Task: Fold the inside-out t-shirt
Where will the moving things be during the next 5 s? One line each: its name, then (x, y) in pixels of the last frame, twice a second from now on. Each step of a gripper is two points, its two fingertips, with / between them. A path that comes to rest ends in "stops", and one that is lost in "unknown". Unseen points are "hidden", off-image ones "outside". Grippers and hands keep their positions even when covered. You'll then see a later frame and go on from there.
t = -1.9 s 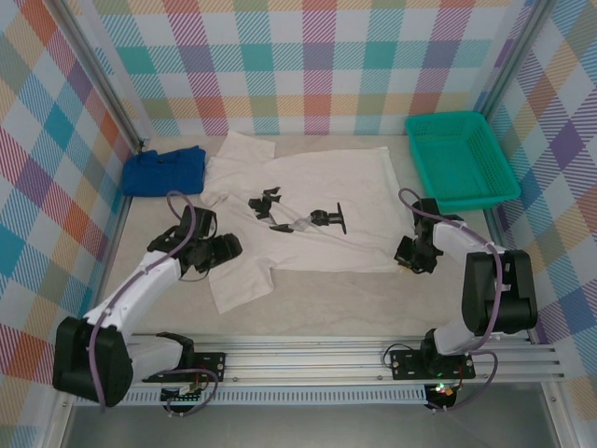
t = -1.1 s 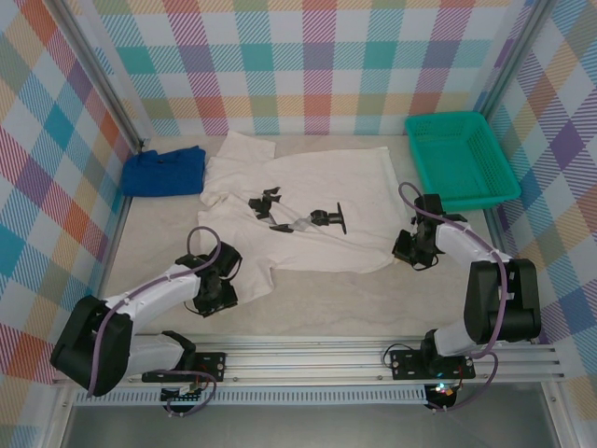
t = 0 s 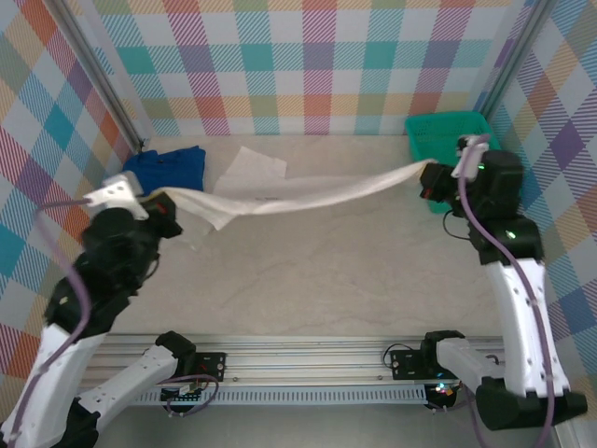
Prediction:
white t-shirt: (266, 192) (285, 233) (293, 247) (282, 222) (272, 197) (273, 200) (298, 224) stops
robot's left gripper: (165, 193)/(165, 193) (23, 151)/(23, 151) (179, 70)/(180, 70) (214, 158)/(236, 152) (201, 177)/(225, 162) (215, 259)/(239, 245) (221, 299)/(246, 285) (225, 250)/(249, 236) (229, 282)/(254, 271) (216, 292)/(243, 281) (221, 278)/(249, 268)
robot's right gripper: (426, 168)/(426, 168) (526, 174)/(526, 174) (428, 104)/(428, 104) (362, 149)/(377, 153) (350, 178)/(366, 179) (369, 224)/(380, 225) (398, 265)/(409, 267) (383, 240)/(400, 242) (391, 281)/(400, 283) (403, 278)/(411, 281) (410, 268)/(421, 275)

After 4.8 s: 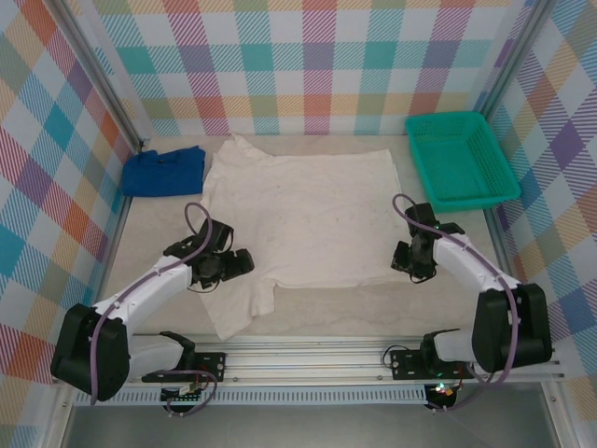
white t-shirt: (298, 226) (298, 226) (298, 226) (298, 226) (296, 226) (296, 226) (296, 226) (297, 224) (299, 211) (301, 204) (301, 201)
robot's left gripper: (219, 276)/(246, 266) (222, 278)/(250, 269) (222, 278)/(250, 269) (213, 288)/(240, 277) (208, 329)/(226, 320) (218, 328)/(227, 324) (223, 324)/(223, 324) (219, 292)/(219, 292) (211, 241)/(211, 241) (210, 217)/(210, 217) (216, 203)/(216, 203)
robot's right gripper: (399, 267)/(408, 271) (407, 274)/(419, 281) (409, 277)/(415, 281) (410, 277)/(410, 277) (407, 273)/(407, 273) (407, 271)/(407, 271) (409, 270)/(409, 270) (415, 270)/(415, 270) (412, 238)/(412, 238) (407, 222)/(407, 222) (406, 217)/(406, 217)

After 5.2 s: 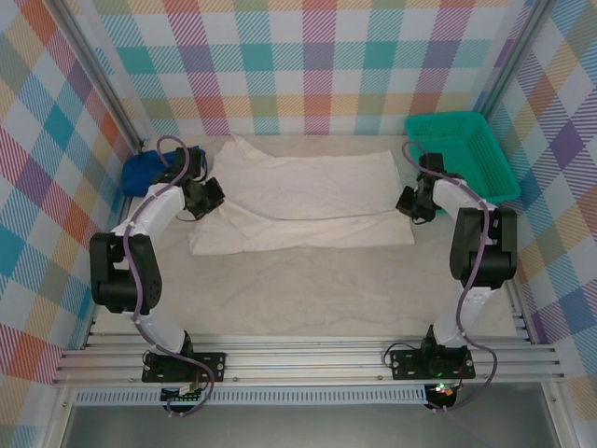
white t-shirt: (301, 201) (301, 201) (301, 201) (301, 201) (301, 201) (301, 201) (301, 201) (301, 200) (304, 200) (311, 204) (314, 208)
robot's left gripper: (217, 203)/(217, 203) (216, 198)/(221, 195) (206, 214)/(218, 205) (244, 228)/(257, 219) (251, 227)/(259, 221) (247, 235)/(259, 231) (251, 227)/(252, 227) (252, 185)/(252, 185) (241, 187)/(257, 188) (214, 245)/(231, 242) (208, 257)/(224, 253)
robot's right gripper: (405, 212)/(405, 212) (393, 202)/(402, 206) (367, 215)/(377, 218) (366, 204)/(376, 208) (367, 207)/(378, 210) (368, 207)/(378, 210) (368, 209)/(378, 212) (370, 204)/(380, 207) (373, 212)/(384, 215) (386, 231)/(398, 235) (397, 235)/(410, 238)

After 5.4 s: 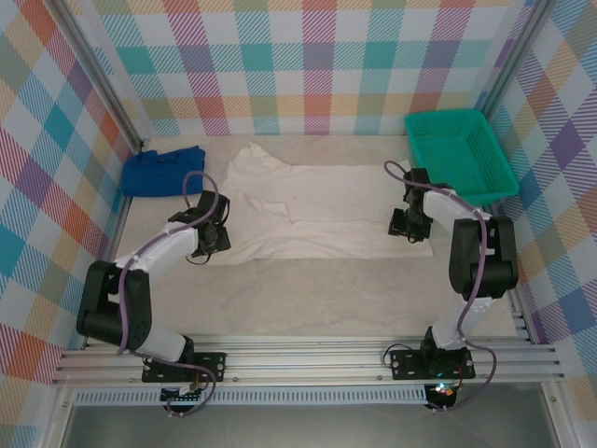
white t-shirt: (314, 210) (314, 211) (314, 216) (313, 229) (311, 242) (310, 251) stops
robot's left gripper: (203, 247)/(220, 243) (217, 261)/(232, 256) (211, 267)/(226, 261) (207, 269)/(222, 261) (227, 252)/(241, 244) (217, 269)/(233, 260) (233, 190)/(247, 184) (239, 174)/(247, 171) (243, 176)/(243, 176) stops
robot's right gripper: (395, 234)/(408, 237) (400, 247)/(412, 250) (403, 249)/(413, 253) (403, 252)/(416, 256) (396, 252)/(407, 256) (401, 258)/(414, 264) (388, 212)/(400, 217) (384, 213)/(396, 218) (395, 201)/(409, 205) (397, 194)/(413, 197) (402, 192)/(410, 194)

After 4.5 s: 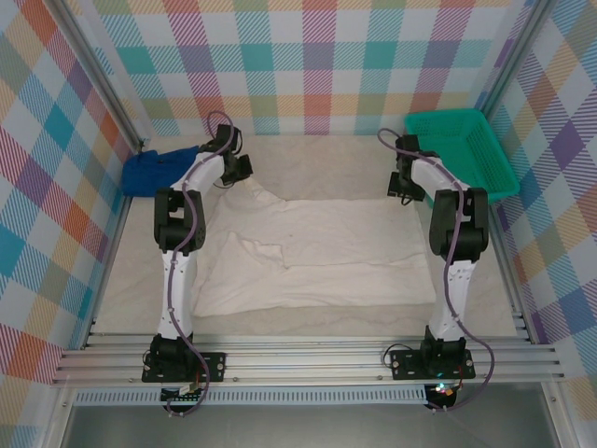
robot's left gripper: (243, 175)/(243, 175) (242, 174)/(242, 174) (242, 171)/(242, 171) (241, 171)/(242, 171) (241, 171)/(241, 171) (241, 171)/(241, 170) (237, 155)/(237, 155) (231, 177)/(231, 177) (224, 211)/(224, 211) (221, 231)/(221, 231) (217, 233)/(217, 233)
robot's right gripper: (397, 194)/(413, 196) (402, 192)/(411, 194) (401, 193)/(414, 193) (396, 197)/(411, 195) (398, 197)/(410, 196) (403, 196)/(405, 195) (406, 192)/(408, 192) (409, 200)/(411, 199) (413, 208)/(415, 208) (417, 220)/(419, 220) (414, 236)/(419, 236)

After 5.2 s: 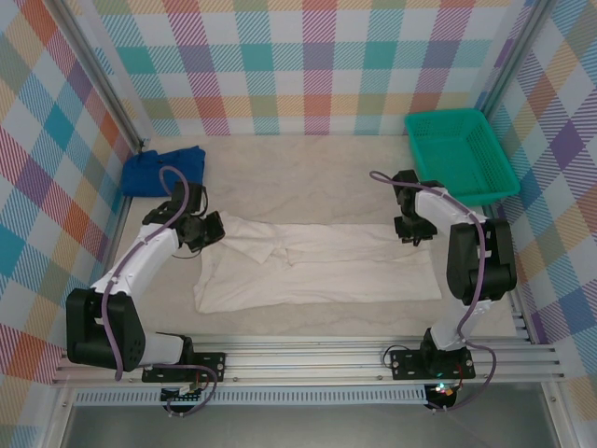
robot's left gripper: (218, 235)/(218, 235) (221, 243)/(221, 243) (221, 252)/(222, 252) (220, 261)/(221, 260) (220, 259)/(220, 259) (221, 259)/(221, 259) (221, 258)/(221, 258) (221, 258)/(221, 258) (219, 266)/(220, 266) (203, 241)/(217, 233) (227, 217)/(239, 209)
robot's right gripper: (412, 240)/(421, 238) (400, 224)/(413, 224) (407, 244)/(418, 244) (314, 238)/(326, 233) (261, 263)/(269, 261) (259, 263)/(268, 261) (262, 260)/(263, 260) (266, 261)/(266, 261) (273, 271)/(278, 271) (270, 252)/(278, 250) (266, 236)/(275, 235)

